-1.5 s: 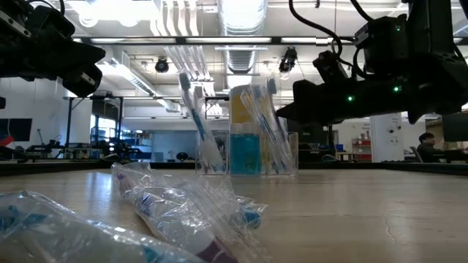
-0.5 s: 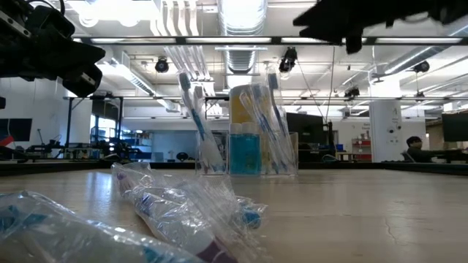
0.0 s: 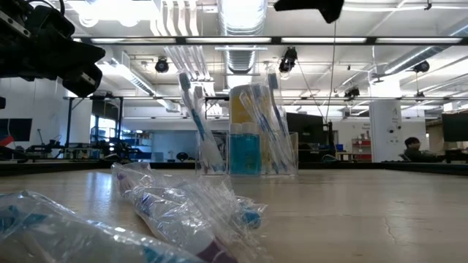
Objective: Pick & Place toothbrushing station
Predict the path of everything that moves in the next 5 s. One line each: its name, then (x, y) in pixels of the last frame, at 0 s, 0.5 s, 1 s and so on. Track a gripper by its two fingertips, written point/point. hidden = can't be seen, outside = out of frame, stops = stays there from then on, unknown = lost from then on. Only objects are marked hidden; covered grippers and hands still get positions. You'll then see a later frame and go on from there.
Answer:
wrapped teal toothbrush: (211, 202) (211, 202) (211, 202) (211, 202) (248, 199) (271, 190) (298, 116) (327, 25) (363, 35) (374, 55) (353, 43)
robot's right gripper: outside/(275, 8) (208, 55)/(215, 68) (162, 138)/(191, 151) (166, 183)/(197, 189) (215, 201)/(236, 199) (227, 202)/(231, 201) (220, 95)/(220, 95) outside (359, 6)/(358, 7) (370, 33)/(370, 34) (366, 36)/(366, 36)

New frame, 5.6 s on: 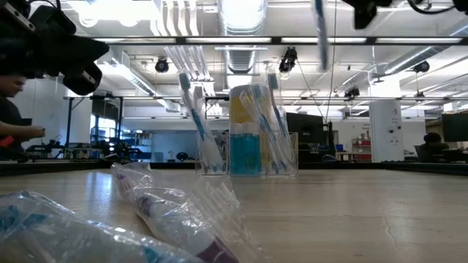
wrapped teal toothbrush: (320, 19) (238, 12) (178, 19) (164, 17) (164, 17) (164, 17) (165, 17) (145, 15) (121, 12) (96, 9) (91, 22)
robot's left gripper: (107, 55)/(105, 53) (107, 26)/(84, 5) (125, 17)/outside (150, 31)/(137, 11) (170, 24)/(161, 7) (178, 19)/(171, 1) (175, 11)/(171, 3) outside outside (98, 0)/outside (100, 16)/(99, 14)
robot's right gripper: outside outside outside outside outside outside outside outside outside outside (335, 32)/(335, 32)

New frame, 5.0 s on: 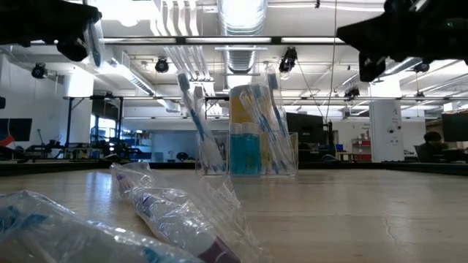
wrapped teal toothbrush: (91, 22) (91, 26) (91, 26) (107, 26) (154, 47) (204, 61) (217, 94) (217, 118) (221, 120) stops
robot's left gripper: (100, 16)/(99, 14) (100, 21)/(99, 19) (100, 21)/(99, 19) (112, 18)/(110, 16) (162, 36)/(161, 34) (209, 54)/(209, 53) (222, 92)/(222, 92) (223, 112)/(223, 112) (222, 118)/(223, 118) (217, 112)/(223, 111) (187, 31)/(184, 21)
robot's right gripper: (335, 32)/(335, 32) (348, 34)/(348, 35) (363, 46)/(363, 46) (371, 49)/(371, 49) (371, 50)/(371, 50) (371, 52)/(371, 53) (370, 57)/(370, 57) stops

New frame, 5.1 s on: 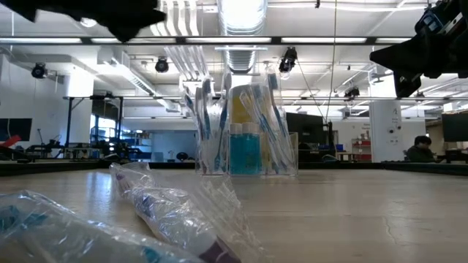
wrapped purple and white toothbrush: (179, 216) (179, 216) (179, 216) (179, 216) (179, 216) (179, 216) (179, 216) (184, 216) (207, 213) (234, 199) (230, 73)
robot's left gripper: (168, 17)/(163, 6) (106, 19)/(106, 19) (93, 42)/(93, 42) (93, 54)/(92, 53) (93, 51)/(92, 51) (93, 49)/(92, 49) (92, 52)/(92, 52) (93, 53)/(92, 52) (93, 53)/(93, 52) (93, 53)/(93, 52) (97, 55)/(96, 55)
robot's right gripper: (370, 57)/(370, 57) (371, 57)/(371, 57) (365, 69)/(365, 69) (345, 42)/(345, 42) (290, 47)/(290, 47) (195, 104)/(202, 111) (127, 132)/(182, 151) (132, 187)/(188, 191) (160, 213)/(194, 210) (176, 209)/(177, 208) (158, 73)/(158, 73)

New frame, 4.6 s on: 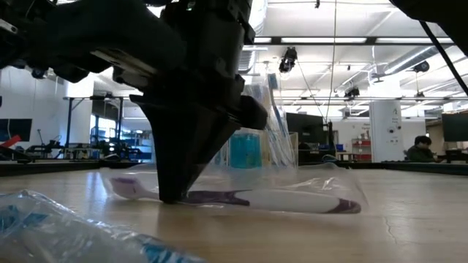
wrapped purple and white toothbrush: (235, 195) (228, 42) hidden (360, 2) (375, 16) (393, 37) (398, 46) (392, 38) (369, 27) (305, 30) (271, 69)
robot's right gripper: (172, 201)/(174, 201) (163, 22)/(163, 22) outside outside outside outside (398, 18)/(398, 18) (389, 29)/(389, 30) outside outside (266, 43)/(266, 43)

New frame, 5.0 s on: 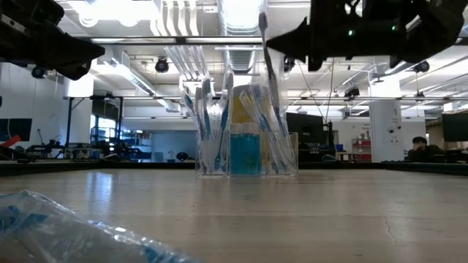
wrapped purple and white toothbrush: (271, 69) (274, 100) (276, 120) stops
robot's left gripper: (101, 53)/(101, 53) (101, 53)/(101, 53) (101, 53)/(101, 53) (101, 53)/(101, 53) (101, 53)/(101, 53) (101, 53)/(101, 53) (95, 49)/(95, 48) (92, 43)/(92, 43) (94, 44)/(93, 44) (97, 48)/(96, 47) (97, 50)/(96, 49)
robot's right gripper: (266, 43)/(266, 43) (269, 76)/(269, 76) (270, 98)/(270, 98) (278, 109)/(278, 109) (274, 109)/(274, 109) (278, 64)/(282, 72) (328, 19)/(325, 26) outside/(370, 0) (378, 27)/(377, 28) (377, 20)/(377, 21) (320, 3)/(320, 4)

